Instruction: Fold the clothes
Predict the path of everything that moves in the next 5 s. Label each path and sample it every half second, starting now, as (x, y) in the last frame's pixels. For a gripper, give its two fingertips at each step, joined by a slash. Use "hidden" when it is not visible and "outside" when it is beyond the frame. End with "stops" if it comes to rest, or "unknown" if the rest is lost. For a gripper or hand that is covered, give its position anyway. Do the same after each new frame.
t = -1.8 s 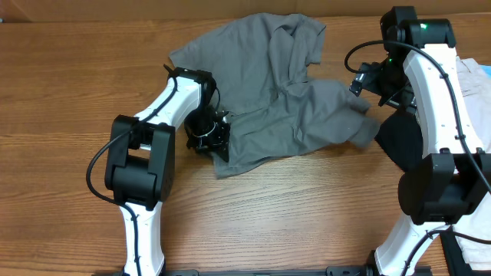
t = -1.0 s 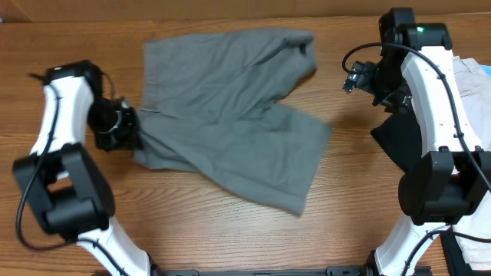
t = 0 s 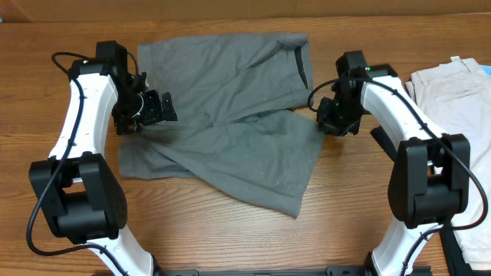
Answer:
grey shorts: (225, 119) (226, 119) (227, 119) (227, 119) (227, 119) (228, 119) (233, 122) (237, 125) stops
robot's left gripper: (143, 130)/(176, 119) (143, 129)/(176, 118) (143, 129)/(176, 118) (152, 127)/(186, 119) (114, 149)/(150, 135) (126, 161)/(157, 147) (153, 173)/(156, 171) (172, 186)/(178, 184) (153, 174)/(189, 166) (144, 186)/(179, 176) (135, 189)/(170, 174)
robot's right gripper: (319, 131)/(324, 133) (315, 138)/(315, 138) (331, 136)/(331, 136) (365, 123)/(365, 123) (317, 148)/(317, 148) (283, 201)/(283, 201) (296, 213)/(296, 213) (334, 186)/(334, 186) (350, 143)/(361, 151) (313, 164)/(346, 179) (309, 203)/(335, 216)

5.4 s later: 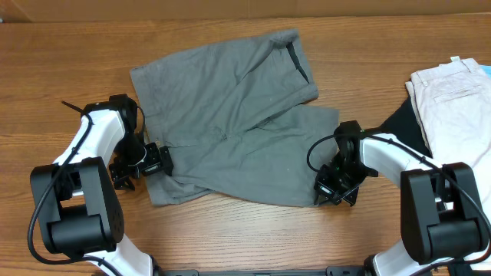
grey shorts: (239, 126) (258, 130) (261, 131) (265, 133) stops
robot's left gripper: (135, 190)/(170, 175) (134, 186)/(168, 171) (153, 150)/(185, 138) (134, 120)/(163, 104) (134, 113)/(162, 98) (136, 113)/(164, 98) (146, 105)/(173, 92) (156, 104)/(184, 92) stops
robot's right gripper: (317, 205)/(318, 205) (374, 174)/(374, 174) (363, 153)/(398, 173) (357, 28)/(391, 40) (291, 28)/(320, 30) (265, 30)/(291, 32) (263, 35)/(289, 39) (265, 38)/(287, 43) (266, 32)/(287, 38) (267, 35)/(274, 37) (261, 39)/(278, 44)

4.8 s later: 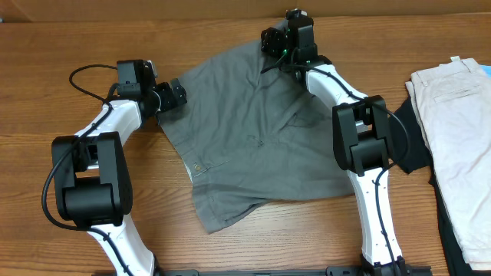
grey shorts: (265, 133) (265, 133) (268, 132) (269, 130) (269, 130) (269, 130) (269, 130) (270, 129) (272, 128) (277, 133) (282, 143)
robot's left gripper: (157, 104)/(184, 92) (157, 104)/(184, 92) (156, 100)/(184, 89) (157, 98)/(183, 88) (161, 83)/(182, 75) (154, 91)/(182, 83) (160, 93)/(187, 88) (180, 92)/(180, 92) (180, 74)/(180, 74) (193, 78)/(193, 78) (203, 104)/(203, 104)
robot's right gripper: (263, 35)/(280, 40) (267, 45)/(270, 46) (284, 46)/(284, 46) (285, 36)/(286, 36) (285, 42)/(285, 42) (285, 42)/(285, 42) (285, 42)/(285, 42) (290, 44)/(290, 44) (313, 27)/(313, 27) (345, 64)/(345, 64) (367, 78)/(367, 78)

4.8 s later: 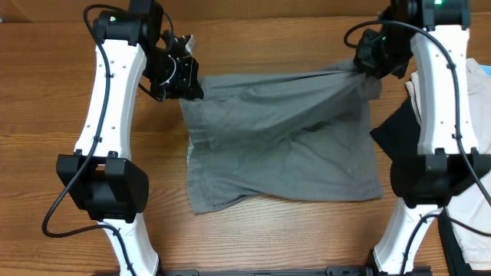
grey shorts: (281, 139) (285, 148) (286, 141) (289, 144) (292, 153) (294, 157) stops
robot's left gripper: (199, 95)/(199, 95) (207, 111)/(208, 110) (210, 112)/(210, 112) (206, 99)/(207, 99) (217, 155)/(217, 155) (211, 183)/(237, 182) (203, 143)/(230, 145) (223, 194)/(239, 195) (221, 189)/(231, 190) (183, 159)/(214, 153) (190, 171)/(220, 164)
robot's right gripper: (360, 72)/(360, 72) (371, 107)/(371, 107) (365, 82)/(365, 82) (369, 80)/(369, 80) (362, 148)/(362, 148) (359, 153)/(395, 170) (363, 129)/(399, 146) (360, 128)/(396, 145) stops

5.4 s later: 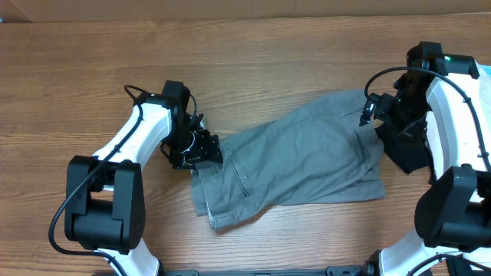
grey shorts: (293, 159) (288, 157) (268, 147) (258, 141) (258, 141) (259, 143) (262, 145) (263, 145) stops
robot's left gripper: (197, 168)/(222, 161) (206, 154)/(206, 154) (184, 109)/(184, 109) (131, 103)/(163, 90) (139, 120)/(171, 107) (139, 120)/(172, 107) (139, 120)/(171, 106) (139, 120)/(171, 106) (142, 125)/(175, 112) (162, 154)/(195, 142) (162, 156)/(195, 146)
robot's right gripper: (360, 125)/(396, 141) (360, 122)/(395, 138) (354, 106)/(385, 122) (325, 133)/(356, 146) (325, 149)/(357, 162) (337, 167)/(337, 167) (324, 189)/(354, 200) (338, 186)/(342, 188) (325, 189)/(362, 206) (338, 136)/(372, 157) (342, 128)/(376, 147)

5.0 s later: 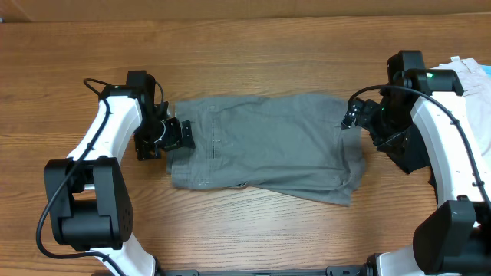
grey shorts: (266, 146) (266, 146) (266, 146) (259, 134) (254, 133) (250, 135) (239, 137) (224, 140) (218, 142) stops
robot's left gripper: (162, 156)/(195, 146) (171, 153)/(199, 145) (189, 153)/(193, 151) (179, 114)/(181, 113) (148, 108)/(175, 105) (190, 104)/(205, 103) (193, 141)/(197, 140) (142, 134)/(150, 130) (158, 83)/(174, 79) (172, 93)/(185, 90) (148, 87)/(166, 81)
robot's right gripper: (342, 128)/(376, 147) (342, 121)/(375, 140) (342, 119)/(375, 137) (340, 97)/(373, 114) (315, 126)/(318, 127) (303, 167)/(303, 168) (307, 189)/(307, 189) (329, 196)/(329, 196) (292, 115)/(296, 117) (283, 138)/(283, 138) (292, 143)/(292, 143)

